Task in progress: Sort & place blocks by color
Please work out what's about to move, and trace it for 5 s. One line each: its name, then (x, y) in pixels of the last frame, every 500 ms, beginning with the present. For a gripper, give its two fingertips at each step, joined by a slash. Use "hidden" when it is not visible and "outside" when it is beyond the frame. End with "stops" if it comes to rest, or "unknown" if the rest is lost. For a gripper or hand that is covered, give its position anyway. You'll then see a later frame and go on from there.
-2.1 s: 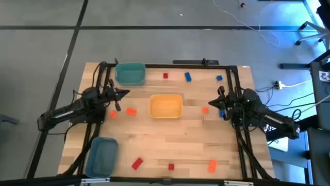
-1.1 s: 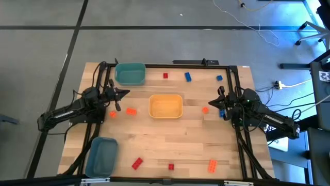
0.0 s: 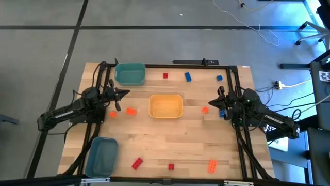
robot's left gripper: (130, 91)/(130, 91) (130, 90)/(130, 90) (126, 84)/(126, 84) (123, 79)/(123, 79) stops
robot's right gripper: (209, 103)/(209, 102) (211, 94)/(211, 94) (213, 86)/(213, 86) (218, 93)/(218, 93) (218, 98)/(220, 97) (214, 98)/(216, 96) (211, 100)/(213, 98) (212, 101)/(213, 99) (211, 102)/(212, 100) (208, 105)/(211, 102) (204, 103)/(208, 100)

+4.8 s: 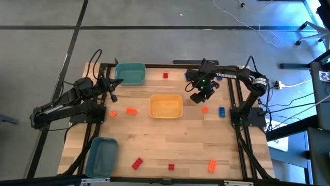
robot's left gripper: (124, 80)/(124, 80) (124, 80)/(124, 80) (127, 97)/(127, 97) (127, 96)/(127, 96) (126, 104)/(126, 104) stops
robot's right gripper: (203, 102)/(207, 99) (206, 105)/(210, 102) (206, 105)/(209, 102) (206, 105)/(209, 102) (206, 105)/(209, 102) (206, 105)/(209, 102) (205, 105)/(209, 102) (201, 106)/(204, 104) (199, 107)/(205, 103) stops

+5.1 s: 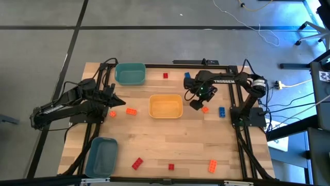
robot's left gripper: (126, 104)/(126, 104) (126, 104)/(126, 104) (126, 104)/(126, 104) (126, 104)/(126, 104) (126, 104)/(126, 104) (126, 104)/(126, 104) (126, 101)/(126, 101) (126, 101)/(126, 101) (126, 101)/(126, 101) (127, 100)/(127, 100) (125, 95)/(125, 95)
robot's right gripper: (201, 108)/(208, 102) (204, 114)/(210, 108) (200, 112)/(206, 106) (202, 115)/(209, 109) (202, 113)/(208, 108) (203, 113)/(208, 109) (203, 113)/(208, 109) (204, 112)/(207, 110) (198, 108)/(201, 105) (185, 95)/(187, 92) (179, 96)/(180, 92)

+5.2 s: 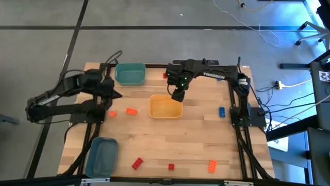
robot's left gripper: (123, 96)/(123, 96) (129, 93)/(129, 93) (130, 92)/(130, 92) (130, 91)/(130, 91) (130, 91)/(130, 91) (130, 92)/(130, 92) (129, 91)/(129, 91) (129, 89)/(129, 90) (131, 96)/(132, 99) (131, 97)/(132, 100) (129, 99)/(129, 102)
robot's right gripper: (178, 96)/(179, 92) (174, 105)/(175, 101) (173, 111)/(173, 107) (173, 112)/(173, 106) (172, 111)/(172, 105) (169, 105)/(169, 99) (173, 101)/(173, 94) (174, 98)/(175, 92) (174, 98)/(175, 91) (180, 90)/(181, 83) (185, 85)/(186, 77)

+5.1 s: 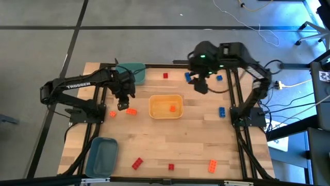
robot's left gripper: (129, 101)/(129, 104) (129, 104)/(129, 107) (129, 106)/(129, 109) (129, 107)/(129, 110) (129, 107)/(129, 110) (129, 107)/(130, 110) (127, 105)/(129, 109) (129, 102)/(130, 112) (131, 101)/(131, 111) (131, 103)/(131, 113) (131, 106)/(131, 116)
robot's right gripper: (189, 83)/(190, 76) (197, 91)/(197, 83) (199, 103)/(199, 97) stops

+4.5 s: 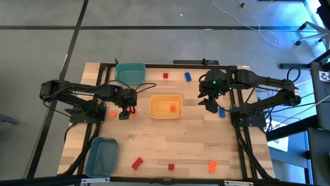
long orange block: (131, 112) (131, 112) (131, 112) (131, 112) (131, 112) (131, 112) (139, 105) (149, 95) (158, 90) (163, 99) (167, 106)
robot's left gripper: (131, 103)/(131, 113) (131, 106)/(131, 116) (129, 107)/(129, 117) (130, 107)/(130, 117) (131, 108)/(130, 116) (131, 111)/(131, 115) (135, 107)/(137, 111) (142, 90)/(144, 93) (159, 93)/(160, 97) (163, 103)/(164, 106) (164, 108)/(165, 112)

